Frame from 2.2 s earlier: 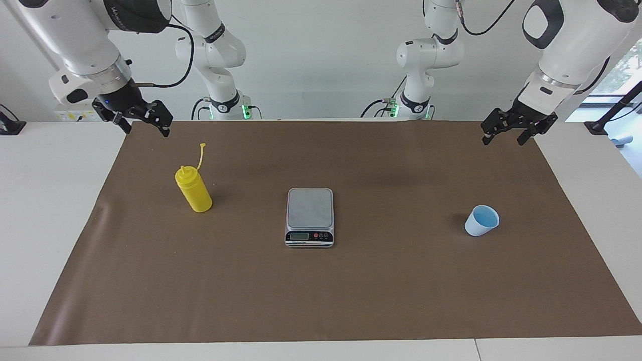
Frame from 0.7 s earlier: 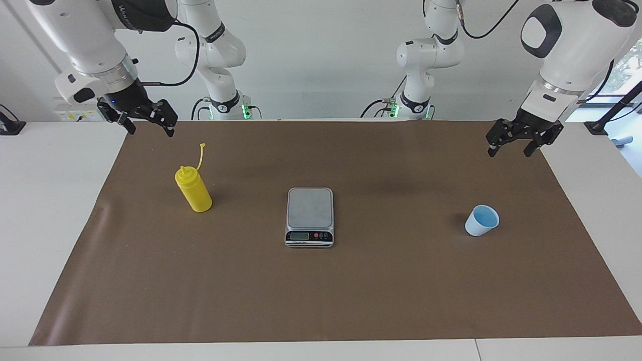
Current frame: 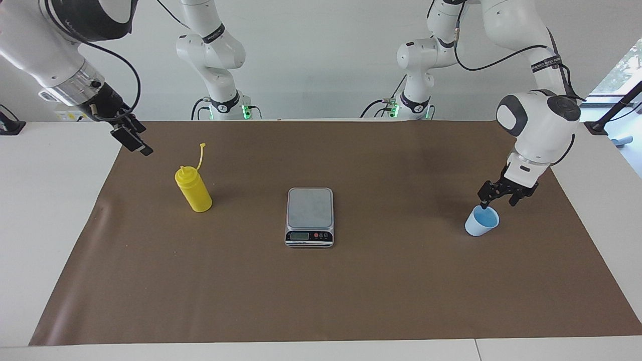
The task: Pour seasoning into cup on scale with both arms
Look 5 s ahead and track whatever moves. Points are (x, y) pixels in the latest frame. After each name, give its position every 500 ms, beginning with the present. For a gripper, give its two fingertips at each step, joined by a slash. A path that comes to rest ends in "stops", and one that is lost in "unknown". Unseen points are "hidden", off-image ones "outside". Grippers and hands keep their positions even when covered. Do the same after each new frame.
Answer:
light blue cup: (481, 221) (481, 221) (476, 217) (447, 211) (378, 202) (336, 197) (320, 202) (316, 205) stops
robot's left gripper: (485, 206)/(512, 203) (488, 217)/(508, 214) (495, 218)/(496, 217) (470, 209)/(471, 209) (382, 195)/(383, 195) (345, 192)/(346, 192) (329, 198)/(330, 198) (326, 199)/(327, 199) (318, 202)/(327, 200) (317, 190)/(345, 184) (373, 191)/(402, 186)
robot's right gripper: (142, 131)/(149, 152) (139, 145)/(130, 170) (150, 157)/(140, 184) (157, 175)/(151, 199) (175, 181)/(169, 204) (184, 182)/(179, 205) (192, 183)/(187, 206) (197, 182)/(193, 205) (199, 182)/(196, 205) stops

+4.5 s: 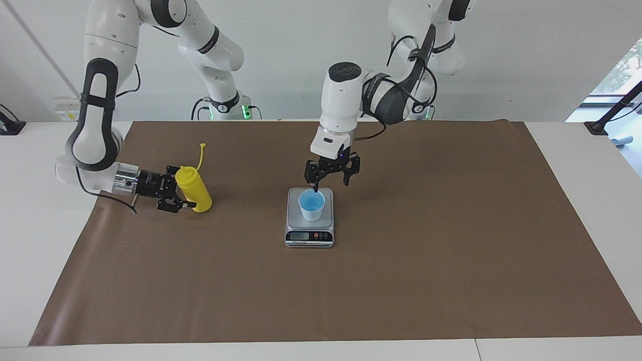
yellow squeeze bottle: (194, 190) (198, 192) (202, 194) (228, 191) (253, 191) (265, 194) (266, 201) (265, 206) stops
robot's left gripper: (319, 189)/(346, 183) (376, 191)/(405, 187) (431, 191)/(461, 189) (469, 166)/(502, 166) (484, 146)/(519, 146) (486, 139)/(521, 139) stops
robot's right gripper: (199, 183)/(196, 205) (201, 187)/(199, 202) (206, 191)/(204, 204) (230, 190)/(227, 205) (255, 189)/(254, 203) (264, 190)/(263, 204) (264, 200)/(265, 214) (262, 201)/(264, 216) (260, 200)/(263, 215) (260, 200)/(262, 215) (258, 202)/(258, 217)

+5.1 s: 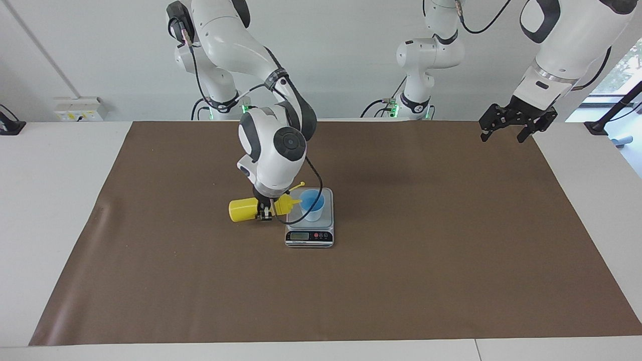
yellow squeeze bottle: (261, 208) (258, 205) (233, 190) (208, 176) (183, 177) (183, 187) (183, 192) stops
robot's right gripper: (257, 203)/(258, 218) (256, 200)/(257, 215) (250, 195)/(251, 211) (215, 174)/(218, 189) (186, 176)/(185, 188) (190, 187)/(186, 199) (189, 192)/(184, 204) (192, 194)/(187, 206) (192, 194)/(187, 206) (191, 189)/(181, 211) (187, 187)/(178, 209)

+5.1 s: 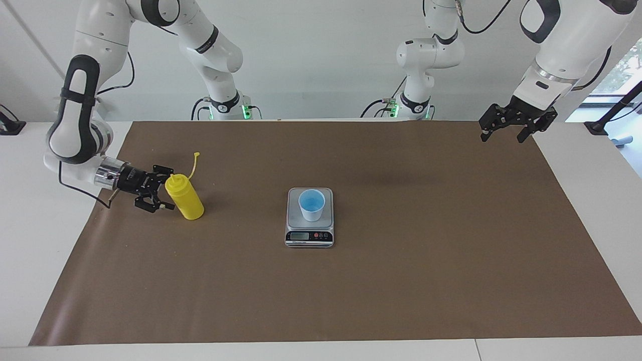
robot's right gripper: (185, 185)/(175, 207) (169, 177)/(160, 199) (145, 158)/(139, 179) (134, 142)/(138, 159) (142, 132)/(159, 148) (148, 134)/(166, 147) (130, 137)/(162, 143) (133, 131)/(168, 133) stops

